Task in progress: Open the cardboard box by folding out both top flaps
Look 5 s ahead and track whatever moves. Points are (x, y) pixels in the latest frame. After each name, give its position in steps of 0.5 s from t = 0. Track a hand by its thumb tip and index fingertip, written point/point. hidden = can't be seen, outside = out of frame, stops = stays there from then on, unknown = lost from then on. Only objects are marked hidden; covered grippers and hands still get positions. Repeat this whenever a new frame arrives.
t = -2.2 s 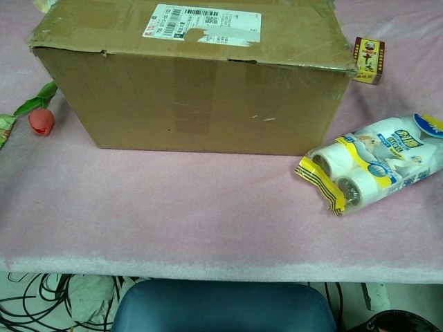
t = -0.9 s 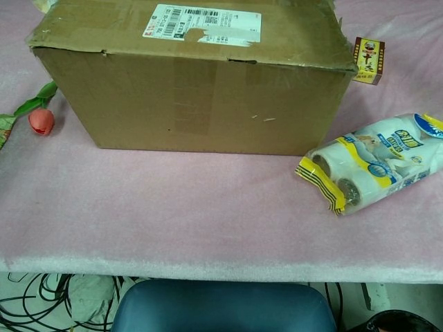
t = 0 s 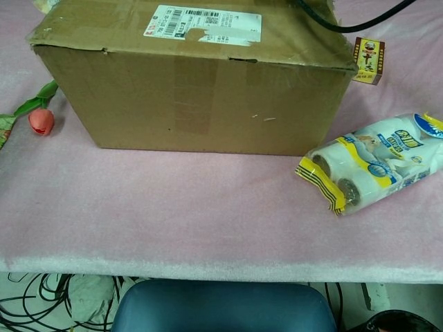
brown cardboard box: (197, 68) (197, 68) (197, 68) (198, 68) (199, 68) (199, 68) (199, 68) (195, 78) (192, 85) stops

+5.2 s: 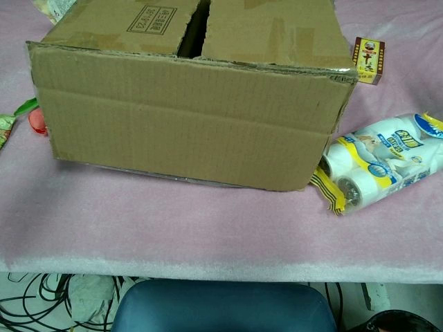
brown cardboard box: (192, 86) (192, 86) (192, 86) (190, 87) (179, 85) (172, 83) (170, 83) stops
left black robot hand: outside outside (235, 12)/(193, 7) (229, 35)/(196, 40) (215, 26)/(179, 27) outside outside outside outside outside outside

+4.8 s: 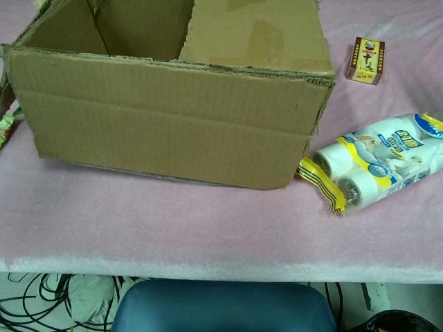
brown cardboard box: (170, 86) (170, 86) (170, 86) (170, 86) (170, 86) (170, 86) (177, 85) (181, 85) stops
right black robot hand: outside outside outside outside (174, 17)/(166, 23) (181, 28)/(175, 36) (194, 31)/(192, 40) (199, 12)/(197, 21) outside outside outside

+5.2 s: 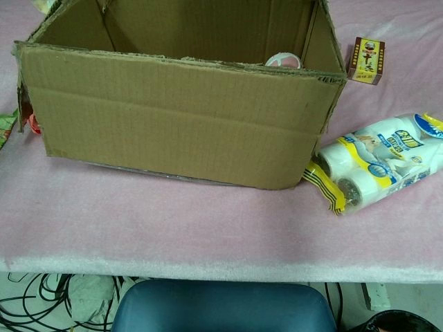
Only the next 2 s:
brown cardboard box: (181, 85) (184, 84) (188, 83) (192, 83) (192, 84)

